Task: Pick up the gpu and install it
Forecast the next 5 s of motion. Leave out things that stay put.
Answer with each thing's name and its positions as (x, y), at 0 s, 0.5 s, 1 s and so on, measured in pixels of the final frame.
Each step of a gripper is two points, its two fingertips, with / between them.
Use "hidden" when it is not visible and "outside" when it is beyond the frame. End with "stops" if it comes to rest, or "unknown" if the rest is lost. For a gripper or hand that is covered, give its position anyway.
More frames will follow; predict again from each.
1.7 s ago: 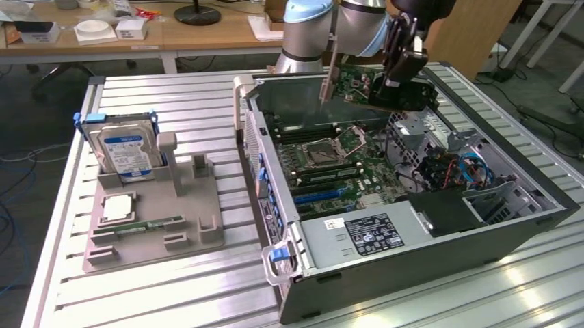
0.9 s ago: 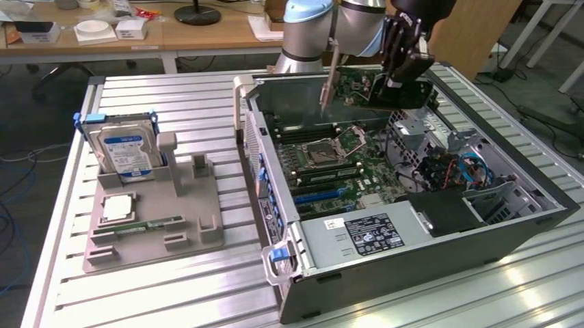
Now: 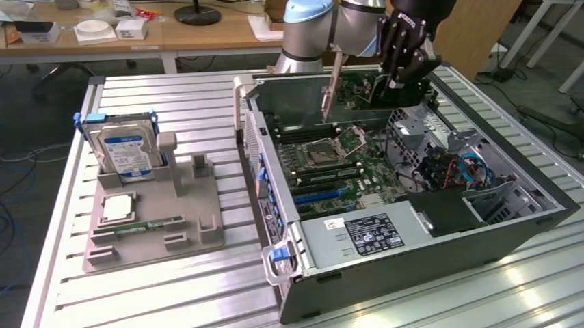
graphics card: (378, 89) (378, 90) (378, 90) (378, 92) (377, 96) (375, 99) (373, 102) (372, 103) stops
gripper: (380, 93)/(385, 100) (380, 93)/(385, 100) (380, 93)/(385, 100) (380, 95)/(385, 102) (380, 98)/(385, 105) (379, 102)/(384, 109) (376, 103)/(382, 110) (375, 104)/(380, 111) stops

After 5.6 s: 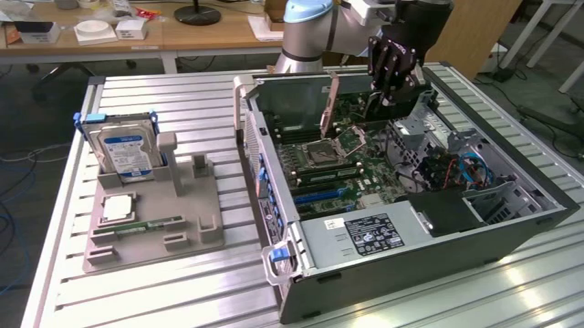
graphics card: (370, 106) (370, 106) (369, 106) (369, 106) (368, 107) (368, 108) (367, 110) (366, 112) (365, 114) (363, 117) (362, 119)
gripper: (373, 107)/(378, 114) (373, 107)/(378, 114) (374, 108)/(379, 115) (373, 107)/(378, 114) (373, 108)/(378, 115) (372, 109)/(377, 117) (371, 111)/(376, 118) (371, 113)/(375, 120) (370, 115)/(374, 122) (369, 117)/(373, 125) (368, 120)/(372, 127)

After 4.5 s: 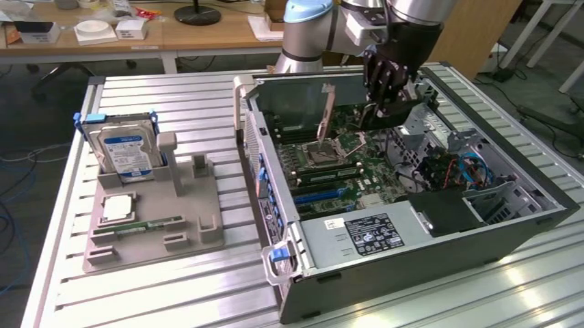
graphics card: (363, 117) (362, 119) (361, 122) (360, 124) (359, 126) (357, 130) (356, 134) (354, 138) stops
gripper: (369, 117)/(373, 125) (368, 120)/(372, 127) (367, 122)/(371, 129) (366, 124)/(371, 131) (365, 126)/(370, 133) (364, 130)/(368, 137) (363, 133)/(367, 141) (361, 137)/(366, 144) stops

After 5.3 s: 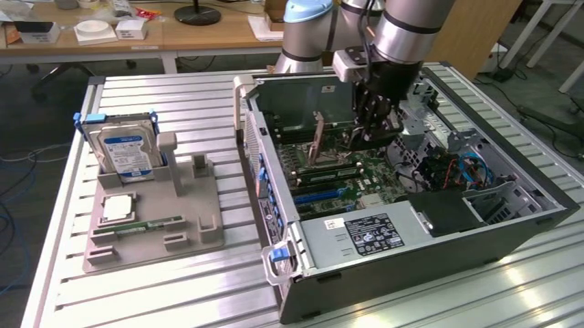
graphics card: (349, 140) (348, 142) (347, 143) (345, 145) (342, 146) (339, 147) (337, 149) (336, 151) (336, 153) stops
gripper: (357, 139)/(361, 146) (353, 140)/(357, 147) (355, 143)/(359, 150) (355, 144)/(359, 151) (352, 145)/(356, 153) (347, 146)/(351, 154) (347, 148)/(351, 155) (349, 151)/(353, 159) (348, 153)/(352, 161) (343, 155)/(347, 163) (344, 157)/(348, 165)

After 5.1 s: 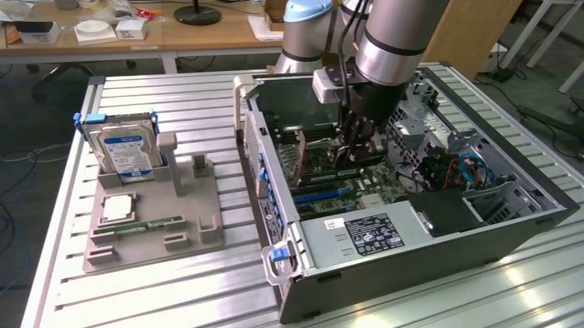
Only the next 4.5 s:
graphics card: (335, 158) (332, 160) (329, 163) (327, 167) (326, 170) (325, 173) stops
gripper: (344, 158)/(348, 165) (339, 160)/(343, 167) (338, 162)/(341, 170) (337, 166)/(340, 174) (334, 169)/(337, 177) stops

